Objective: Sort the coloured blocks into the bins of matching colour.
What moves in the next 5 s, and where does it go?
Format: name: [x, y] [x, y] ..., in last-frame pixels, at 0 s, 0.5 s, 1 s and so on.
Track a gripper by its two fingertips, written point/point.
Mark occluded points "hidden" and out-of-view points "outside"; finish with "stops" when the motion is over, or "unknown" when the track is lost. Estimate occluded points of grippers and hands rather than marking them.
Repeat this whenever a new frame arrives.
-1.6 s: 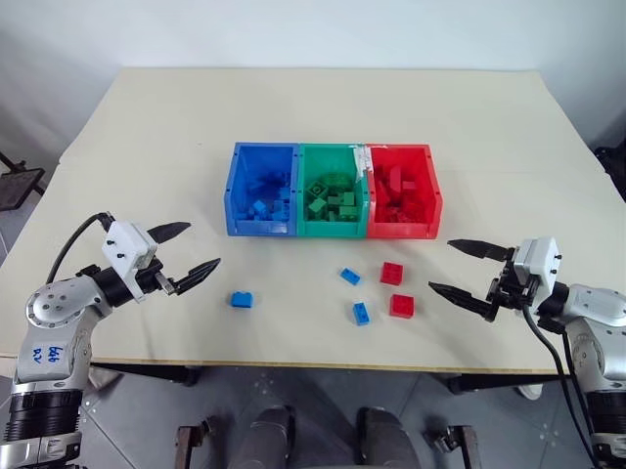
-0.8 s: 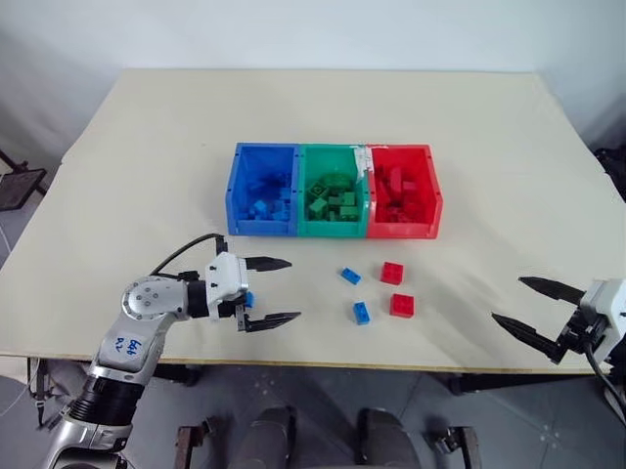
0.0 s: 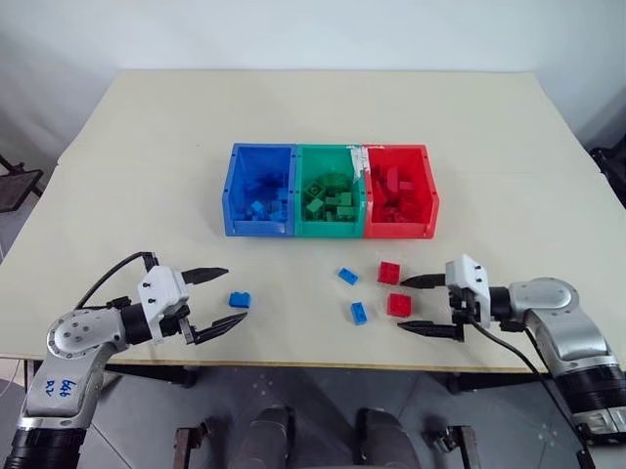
red square block: [399, 305] [400, 260] [401, 215] [402, 179] [403, 182] [402, 182] [400, 182] [399, 182] [399, 182] [401, 182] [391, 181]
red square block: [388, 273] [386, 272] [384, 272] [383, 272] [385, 273] [384, 272] [387, 249] [394, 192] [378, 172] [378, 174] [368, 173]
small blue brick: [348, 277] [346, 277] [343, 277] [342, 277] [343, 276] [343, 276] [342, 276] [340, 276] [341, 276] [342, 277] [335, 276]
blue two-stud brick: [240, 300] [237, 301] [235, 303] [233, 303] [235, 302] [234, 303] [232, 303] [231, 304] [231, 304] [233, 303] [227, 306]
left gripper: [229, 271]/[247, 313] [218, 263]/[242, 302] [207, 255]/[236, 292] [210, 251]/[240, 287] [255, 260]/[271, 303] [243, 267]/[258, 312] [231, 266]/[249, 308] [215, 250]/[242, 288] [212, 243]/[242, 279] [243, 254]/[261, 295] [252, 259]/[265, 303]
right gripper: [399, 283]/[396, 324] [404, 237]/[391, 271] [408, 191]/[386, 218] [425, 175]/[397, 201] [466, 258]/[451, 299] [416, 255]/[405, 292] [393, 239]/[382, 269] [403, 192]/[387, 210] [417, 175]/[395, 194] [468, 246]/[451, 287] [446, 267]/[437, 313]

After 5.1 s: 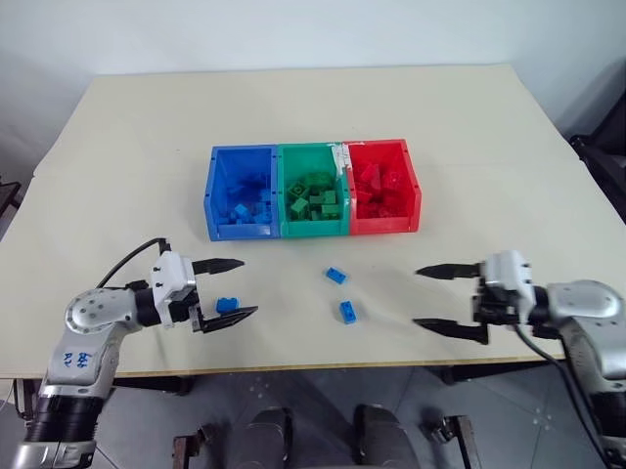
red square block: [392, 181] [391, 180] [389, 180] [386, 180] [380, 179] hidden [386, 181] [386, 182] [386, 182] [380, 181] [372, 181]
red square block: [369, 173] [367, 173] [366, 173] [363, 173] [358, 172] hidden [363, 174] [363, 175] [363, 175] [357, 175] [350, 174]
small blue brick: [347, 312] [318, 266] [289, 221] [262, 182] [257, 181] [262, 193] [261, 194] [261, 196] [261, 196] [255, 197] [248, 198]
small blue brick: [335, 276] [334, 276] [333, 276] [330, 277] [329, 278] [333, 277] [332, 277] [332, 278] [332, 277] [300, 242] [240, 180]
blue two-stud brick: [227, 306] [225, 307] [223, 308] [221, 309] [220, 311] [224, 309] [223, 309] [223, 310] [223, 311] [218, 313] [212, 317]
left gripper: [245, 263]/[258, 307] [219, 267]/[241, 306] [194, 271]/[223, 305] [170, 270]/[207, 299] [170, 257]/[208, 286] [205, 253]/[235, 288] [235, 250]/[254, 289] [211, 262]/[233, 301] [188, 281]/[214, 318] [179, 283]/[208, 318] [158, 279]/[194, 308]
right gripper: [415, 273]/[412, 320] [363, 238]/[354, 276] [311, 204]/[297, 231] [264, 172]/[244, 192] [272, 166]/[251, 195] [369, 216]/[349, 258] [437, 265]/[421, 307] [382, 254]/[365, 292] [335, 265]/[323, 290] [302, 237]/[296, 248] [247, 172]/[236, 189]

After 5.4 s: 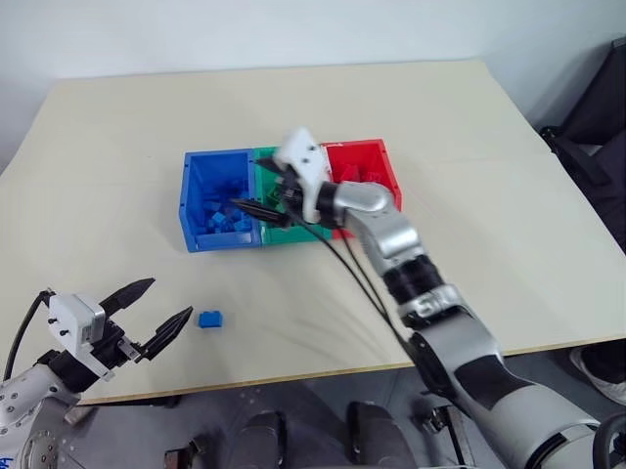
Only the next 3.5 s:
red square block: [371, 181] [378, 182] [379, 183] [379, 183] [377, 183] [379, 183] stops
small blue brick: [236, 185] [242, 185] [244, 186] [243, 186] [242, 186] [243, 185] [248, 184] [248, 183]
blue two-stud brick: [210, 320] [216, 316] [218, 316] [217, 316] [216, 317] [220, 308] [238, 260] [238, 176]
left gripper: [155, 279]/[193, 307] [177, 274]/[206, 310] [124, 316]/[149, 353] [151, 309]/[171, 347] [192, 300]/[205, 339] [221, 292]/[226, 319] [234, 255]/[244, 268] [230, 174]/[245, 183]
right gripper: [253, 161]/[230, 200] [371, 238]/[363, 287] [403, 270]/[402, 322] [388, 269]/[390, 326] [379, 263]/[380, 324] [376, 258]/[375, 319] [395, 242]/[384, 296] [432, 214]/[402, 253]

